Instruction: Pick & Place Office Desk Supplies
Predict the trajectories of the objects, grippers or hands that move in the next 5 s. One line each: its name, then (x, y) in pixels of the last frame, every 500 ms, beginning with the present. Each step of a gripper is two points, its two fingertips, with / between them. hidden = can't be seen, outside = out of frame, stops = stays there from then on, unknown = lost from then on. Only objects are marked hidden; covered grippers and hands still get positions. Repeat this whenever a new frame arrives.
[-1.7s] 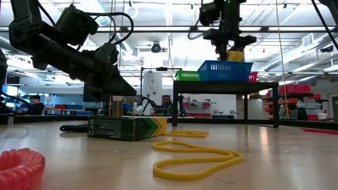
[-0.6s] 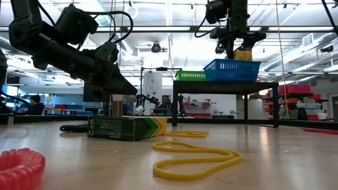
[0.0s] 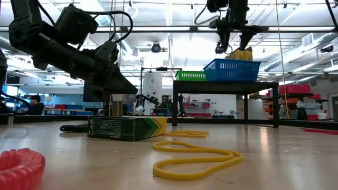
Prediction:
red rubber band: (322, 131) (322, 131) (322, 131) (322, 131) (322, 131) (322, 131) (322, 131) (322, 131) (322, 131) (322, 131) (316, 127)
robot's left gripper: (137, 92)/(137, 92) (137, 92)/(137, 92) (136, 93)/(137, 92) (136, 93)/(137, 93) (136, 94)/(136, 94) (136, 95)/(136, 95) (130, 106)/(130, 106) (119, 102)/(119, 101) (114, 87)/(114, 86) (120, 83)/(120, 83) (120, 81)/(120, 81)
robot's right gripper: (226, 53)/(241, 55) (218, 19)/(221, 22) (233, 60)/(233, 60) (219, 62)/(219, 62) (211, 62)/(211, 62) (199, 41)/(199, 41) (236, 68)/(236, 68) (277, 80)/(277, 80) (304, 105)/(298, 108) (308, 123)/(315, 122) (316, 134)/(318, 134)

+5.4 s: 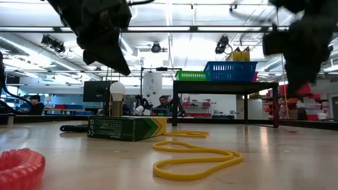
red rubber band: (296, 110) (243, 22) (226, 41) (209, 60) (196, 75) hidden hidden hidden hidden hidden hidden
robot's left gripper: (128, 75)/(128, 75) (137, 86)/(137, 86) (137, 86)/(137, 85) (137, 85)/(138, 85) (137, 85)/(138, 85) (137, 85)/(138, 85) (137, 85)/(138, 84) (140, 89)/(140, 88) (131, 91)/(132, 90) (82, 79)/(82, 78) outside
robot's right gripper: (290, 97)/(290, 98) outside (196, 8)/(196, 8) (194, 51)/(194, 51) (198, 72)/(200, 72) (205, 75)/(206, 75) (199, 61)/(202, 62) (189, 26)/(189, 27) (218, 16)/(218, 17) (234, 43)/(234, 43) (237, 50)/(237, 50)

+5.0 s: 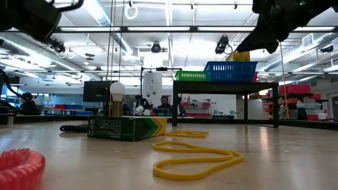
red rubber band: hidden hidden hidden hidden (46, 95) (160, 55) (172, 66) (175, 66) (175, 64) (176, 62) (194, 54)
robot's left gripper: outside outside outside outside (72, 54)/(72, 54) (165, 26)/(165, 26) (173, 44)/(173, 44) (175, 46)/(175, 46) (175, 41)/(175, 41) (176, 40)/(176, 39) (173, 50)/(174, 43)
robot's right gripper: (237, 50)/(237, 50) (237, 50)/(237, 50) (238, 49)/(237, 50) (238, 49)/(237, 50) (238, 50)/(238, 50) (237, 49)/(237, 49) (235, 42)/(235, 42) (209, 39)/(211, 46) (172, 37)/(179, 51) (170, 49)/(171, 50) (187, 38)/(187, 38)

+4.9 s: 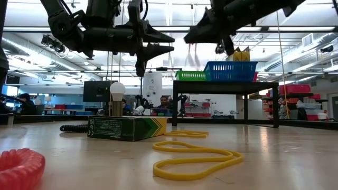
red rubber band: (193, 56) (196, 39) (197, 56) hidden hidden hidden hidden hidden hidden hidden hidden
robot's left gripper: (174, 48)/(175, 41) (171, 58)/(172, 55) (170, 61)/(170, 61) (169, 65)/(170, 65) (169, 65)/(170, 65) (169, 65)/(170, 64) (170, 62)/(170, 62) (169, 68)/(169, 67) (168, 70)/(168, 70) stops
robot's right gripper: (184, 42)/(184, 42) (194, 16)/(195, 16) (192, 57)/(193, 57) (192, 71)/(194, 70) (191, 68)/(199, 69) (198, 53)/(210, 56) (209, 33)/(210, 33) (227, 15)/(227, 15) (244, 32)/(244, 33) outside/(337, 73) outside

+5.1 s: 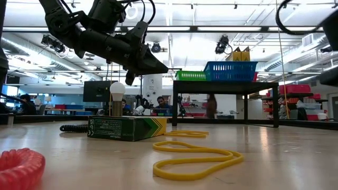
blue coiled wristband: hidden hidden hidden (309, 120) (293, 132) (296, 132) (295, 128) (318, 135) (318, 136) (304, 104) (232, 9)
robot's right gripper: outside outside outside (305, 117)/(307, 118) (298, 132)/(309, 134) (301, 122)/(294, 121) (289, 139)/(287, 137) (286, 118)/(285, 118) (327, 143)/(320, 142) (310, 105)/(310, 106) (230, 6)/(230, 7)

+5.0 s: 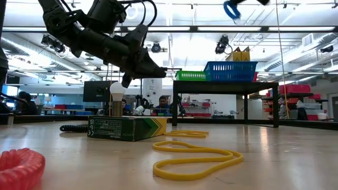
blue coiled wristband: (232, 9) (235, 55) hidden hidden hidden hidden hidden hidden hidden hidden hidden
robot's left gripper: (165, 76)/(166, 75) (164, 77)/(165, 76) (165, 77)/(165, 76) (167, 73)/(167, 73) (170, 69)/(170, 69) (167, 67)/(167, 67) (170, 72)/(171, 71) (194, 107)/(199, 105) (184, 116)/(190, 117) (186, 126)/(191, 126) (183, 133)/(185, 134)
robot's right gripper: (230, 6)/(230, 7) (234, 46)/(234, 47) (235, 74)/(238, 75) (237, 57)/(240, 58) (241, 17)/(241, 17) (256, 7)/(255, 7) (267, 8)/(267, 9) (267, 8)/(267, 9) (267, 8)/(267, 8) (266, 7)/(266, 7) (263, 6)/(263, 7)

